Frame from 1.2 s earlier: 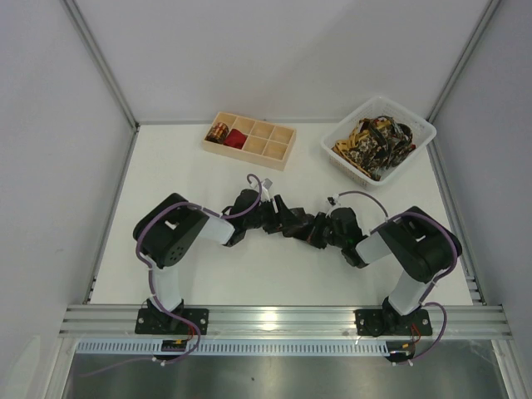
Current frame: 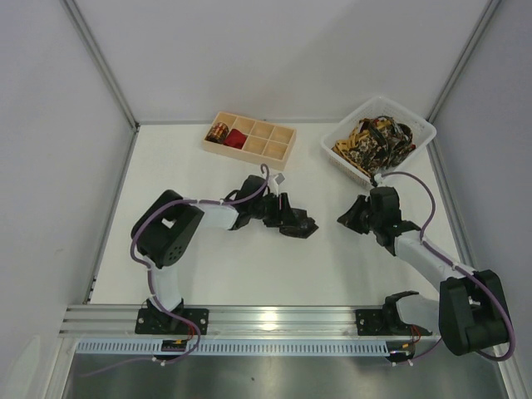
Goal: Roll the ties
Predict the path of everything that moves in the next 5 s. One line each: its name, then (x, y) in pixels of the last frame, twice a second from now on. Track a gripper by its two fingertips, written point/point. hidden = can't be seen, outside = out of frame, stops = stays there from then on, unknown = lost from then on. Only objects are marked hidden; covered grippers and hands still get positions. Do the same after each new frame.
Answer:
dark rolled tie: (298, 224) (294, 176) (281, 144) (274, 140) (267, 140) (253, 134) (249, 140) (247, 161) (248, 178) (248, 187) (246, 189)
wooden compartment box: (249, 140) (249, 140) (249, 140) (249, 140) (249, 141) (247, 142) (243, 148) (243, 169) (239, 183) (238, 189) (238, 189)
red rolled tie: (235, 139) (235, 139) (235, 139) (235, 139) (235, 139) (232, 140) (230, 147) (231, 170) (227, 183) (224, 189) (224, 189)
red and gold patterned rolled tie: (218, 133) (218, 133) hidden hidden hidden (214, 135) (209, 140) (208, 167) (205, 179) (204, 185) (204, 185)
robot's left gripper: (291, 225)/(299, 224) (289, 183)/(297, 184) (280, 136)/(287, 137) (272, 142)/(279, 143) (263, 139)/(270, 139) (247, 134)/(255, 135) (245, 140)/(253, 141) (242, 163)/(249, 163) (242, 176)/(250, 176) (244, 188)/(252, 190) (242, 190)/(251, 192)
robot's right gripper: (339, 219)/(339, 219) (340, 221)/(340, 221) (341, 219)/(341, 219) (334, 213)/(334, 213) (296, 145)/(305, 150) (279, 156)/(289, 160) (281, 165)/(282, 165) (286, 182)/(287, 182) (283, 200)/(288, 200) (276, 204)/(293, 206) (277, 205)/(291, 206)

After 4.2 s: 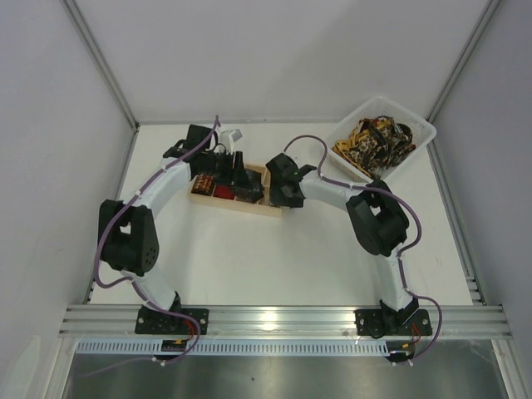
robot's left gripper: (244, 187)/(252, 187) (242, 188)/(251, 189) (242, 192)/(252, 194) (238, 193)/(247, 197) (242, 197)/(251, 201) (243, 197)/(252, 201) (241, 196)/(255, 203) (240, 184)/(262, 194) (234, 184)/(257, 194) (213, 165)/(242, 172) (216, 200)/(239, 207)
robot's right gripper: (276, 204)/(292, 205) (277, 206)/(292, 207) (277, 206)/(291, 207) (277, 206)/(292, 207) (277, 206)/(291, 207) (277, 205)/(291, 206) (277, 205)/(291, 206) (276, 204)/(290, 205) (277, 203)/(292, 205) (275, 186)/(301, 187) (301, 215)/(327, 216)

